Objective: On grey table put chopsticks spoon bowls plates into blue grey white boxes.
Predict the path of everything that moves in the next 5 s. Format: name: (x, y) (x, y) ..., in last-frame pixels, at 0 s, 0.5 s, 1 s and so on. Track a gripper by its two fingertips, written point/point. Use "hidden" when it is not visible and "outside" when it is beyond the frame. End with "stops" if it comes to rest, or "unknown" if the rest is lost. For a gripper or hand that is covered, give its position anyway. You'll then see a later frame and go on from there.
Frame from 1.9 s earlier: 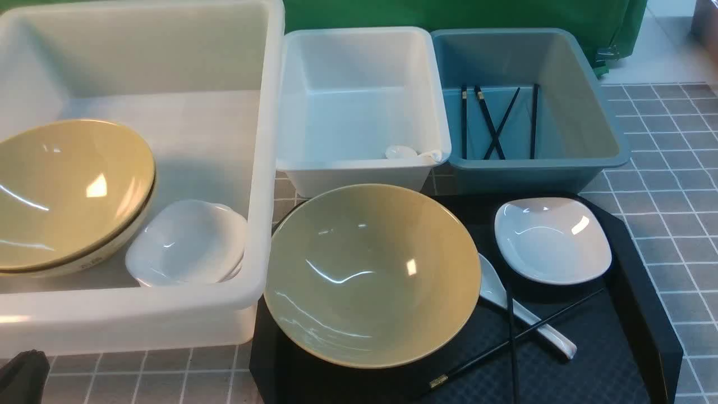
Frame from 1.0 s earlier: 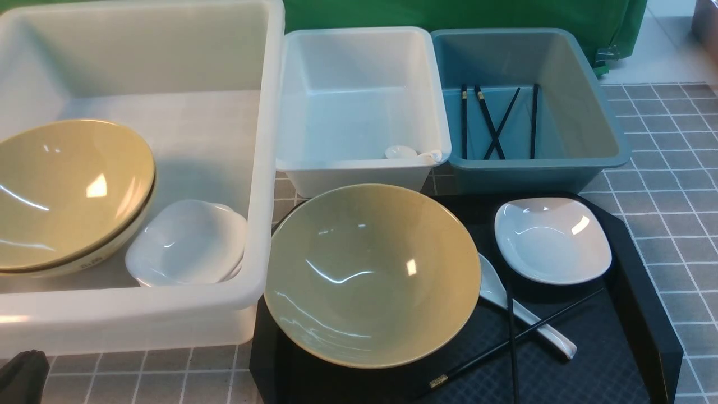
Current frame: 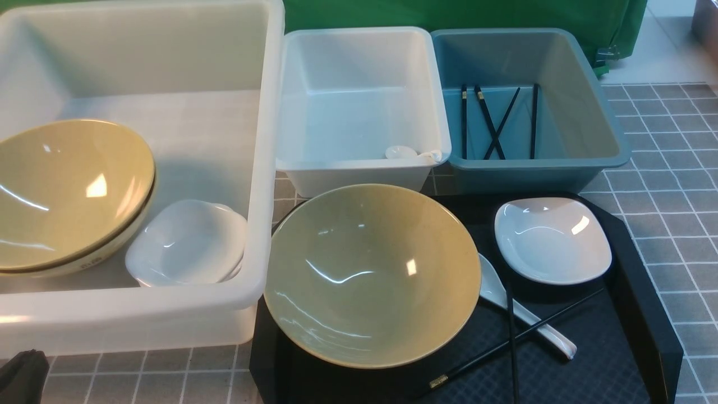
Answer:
large yellow bowl: (372, 276) (372, 276) (372, 276) (372, 276) (372, 276) (377, 279) (403, 286) (439, 294) (442, 296) (434, 275) (357, 151)
black chopstick: (512, 341) (512, 341) (512, 341) (512, 341) (512, 341) (512, 341) (512, 341) (512, 340) (512, 340) (513, 343) (517, 358)
robot's left gripper: (37, 362)/(38, 362) (17, 337)/(17, 337) outside outside (318, 161)/(319, 162) (428, 272)/(428, 272) (509, 329)/(509, 329) (399, 210)/(419, 223) (356, 226)/(391, 252) (383, 239)/(387, 242) (326, 105)/(327, 105)
robot's right gripper: outside outside outside outside outside (693, 341)/(696, 339) (694, 325)/(698, 323) stops

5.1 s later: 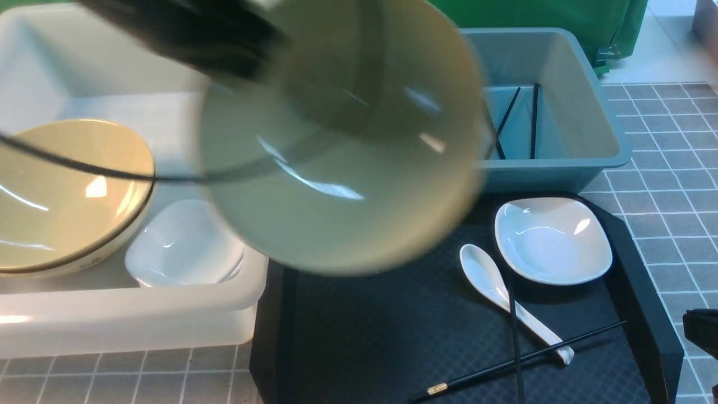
large yellow bowl: (341, 126) (16, 98) (38, 174) (49, 177) (58, 180) stops
black chopstick: (518, 365) (518, 365) (518, 365) (518, 365) (518, 365) (518, 365) (518, 365) (496, 285) (471, 121) (473, 99) (536, 119)
black chopstick: (518, 361) (518, 361) (518, 361) (518, 361) (518, 361) (518, 361) (523, 384) (538, 403) stops
white soup spoon: (512, 302) (512, 302) (512, 302) (512, 302) (512, 302) (512, 302) (512, 302) (498, 311) (488, 294) (488, 290) (490, 304)
robot's left gripper: (247, 61)/(248, 62) outside outside outside (25, 169)/(25, 169) (150, 175)/(150, 175) (179, 364)/(179, 364) (172, 337)/(172, 337) (171, 332)/(171, 332) (171, 333)/(171, 334) (166, 329)/(167, 329)
robot's right gripper: (692, 328)/(697, 326) (684, 329)/(688, 327) (681, 327)/(685, 325) (680, 330)/(684, 328) (661, 344)/(666, 342) (533, 379)/(557, 352) (495, 354)/(524, 340) (506, 317)/(510, 315) (485, 157)/(489, 154) (485, 69)/(509, 62) (454, 228)/(484, 206)

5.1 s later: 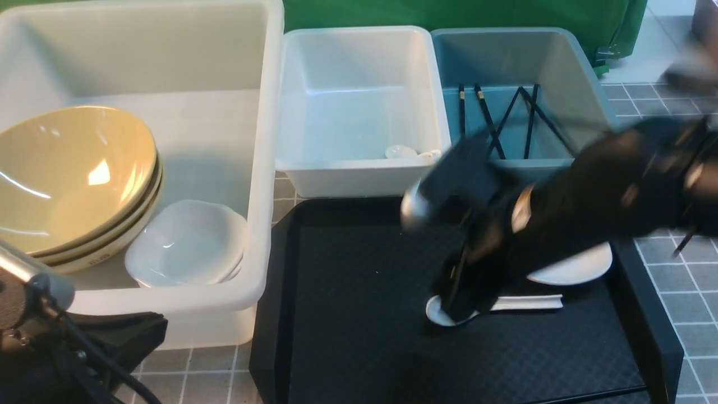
black chopstick: (549, 123) (533, 121) stops
black chopstick: (538, 403) (538, 403) (538, 403) (538, 403) (538, 403) (538, 403) (538, 403) (521, 401) (485, 313) (530, 47) (516, 77)
white soup spoon: (490, 306) (485, 294) (482, 206) (422, 165) (361, 123) (369, 124) (359, 125) (366, 123) (359, 123) stops
robot's left gripper: (162, 327)/(162, 327) (129, 325)/(129, 325) (124, 320)/(124, 320) stops
robot's right gripper: (442, 282)/(467, 254) (428, 314)/(440, 297) (417, 207)/(421, 203) (317, 86)/(329, 78) (402, 87)/(429, 58) outside/(552, 375) outside/(537, 394) outside/(523, 398) (482, 322)/(483, 316) outside (541, 138)/(578, 131)

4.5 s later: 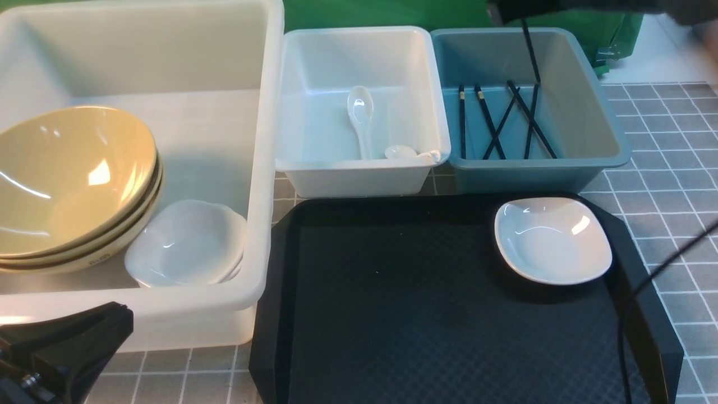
black chopstick: (530, 47) (516, 77) (502, 108) (494, 126) stops
small white dish: (553, 240) (553, 240) (553, 240) (543, 247) (516, 265) (510, 269) (361, 252) (212, 235) (184, 234) (187, 237) (190, 240)
robot's left gripper: (125, 317)/(125, 317) (126, 318)/(126, 318) (127, 320)/(127, 320) (127, 320)/(127, 320) (129, 324)/(129, 324) (119, 321)/(119, 321) (17, 290)/(18, 290) stops
robot's right gripper: outside (541, 138)/(578, 131) (553, 242)/(589, 236) (482, 274)/(507, 264) (542, 245)/(570, 238) (541, 259)/(553, 255) (411, 91)/(416, 87) (205, 189)/(209, 184) (199, 211)/(222, 179) outside (715, 96)/outside

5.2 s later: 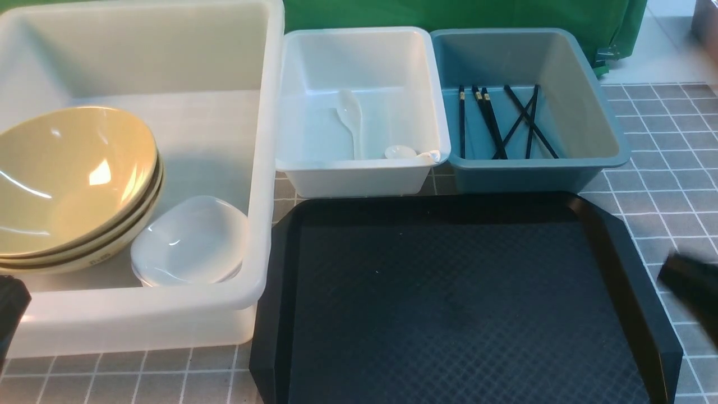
robot's left gripper: (14, 289)/(15, 289) (14, 289)/(14, 289) (14, 289)/(14, 289) (15, 290)/(15, 290) (14, 290)/(15, 290) outside (37, 363)/(37, 363) (43, 363)/(43, 363) stops
robot's right gripper: (668, 269)/(672, 267) (664, 341)/(668, 339) outside outside stops

